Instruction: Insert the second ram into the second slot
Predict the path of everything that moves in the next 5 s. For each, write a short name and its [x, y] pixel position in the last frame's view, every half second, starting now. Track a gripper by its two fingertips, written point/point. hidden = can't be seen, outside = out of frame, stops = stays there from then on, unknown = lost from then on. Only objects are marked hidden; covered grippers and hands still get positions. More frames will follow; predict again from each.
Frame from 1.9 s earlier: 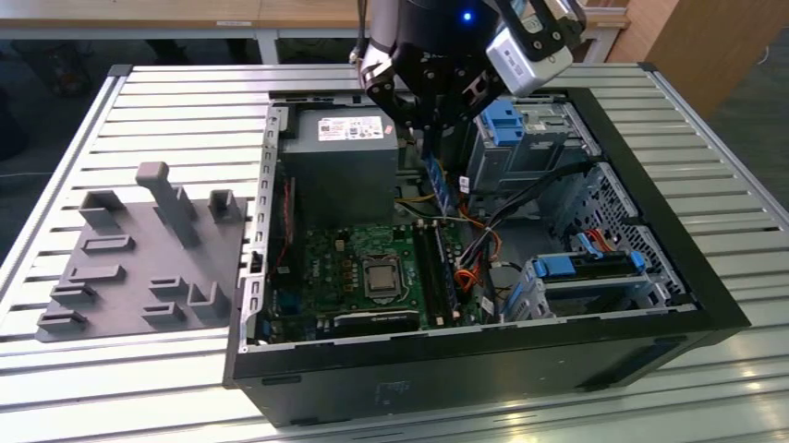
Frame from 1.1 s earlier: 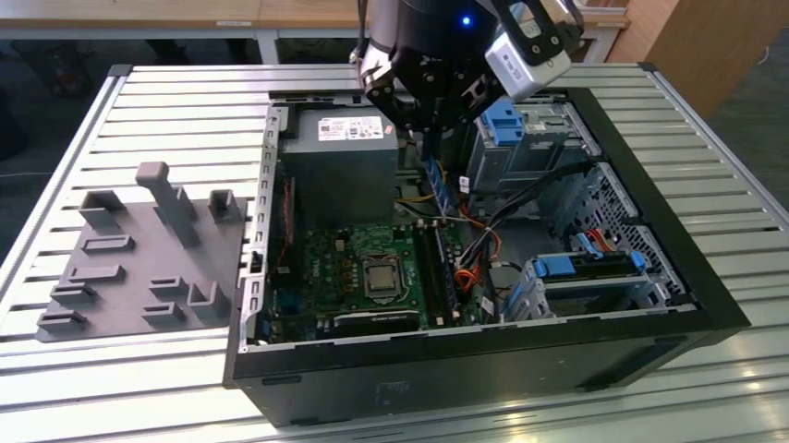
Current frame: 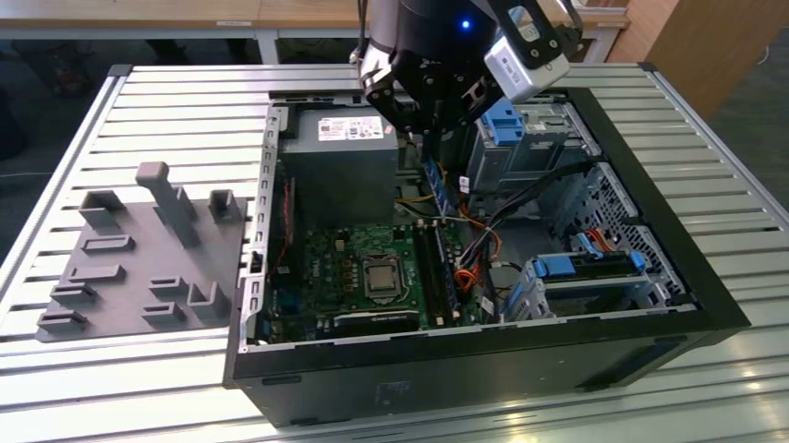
blue RAM stick: [433, 169] [432, 172] [432, 175] [432, 178] [430, 185] [430, 186] [430, 187] [429, 188] stops
gripper: [431, 156]/[428, 157] [430, 162]/[427, 163] [430, 163]/[427, 164] [430, 164]/[426, 164] [429, 169]/[425, 169] [429, 169]/[425, 170] [428, 170]/[425, 171] stops

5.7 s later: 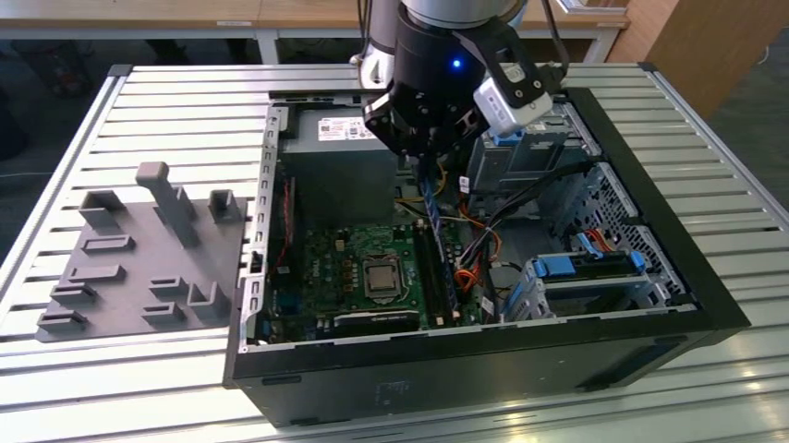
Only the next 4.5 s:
blue RAM stick: [429, 194] [429, 197] [428, 200] [428, 204] [427, 208] [427, 212] [426, 216] [425, 221] [424, 224] [424, 228]
gripper: [427, 177]/[423, 177] [426, 178]/[423, 178] [426, 181]/[422, 181] [425, 185]/[422, 185] [423, 189]/[419, 189] [423, 194]/[419, 194] [423, 197]/[419, 198] [422, 200]/[419, 200] [422, 203]/[419, 204] [421, 208]/[418, 208]

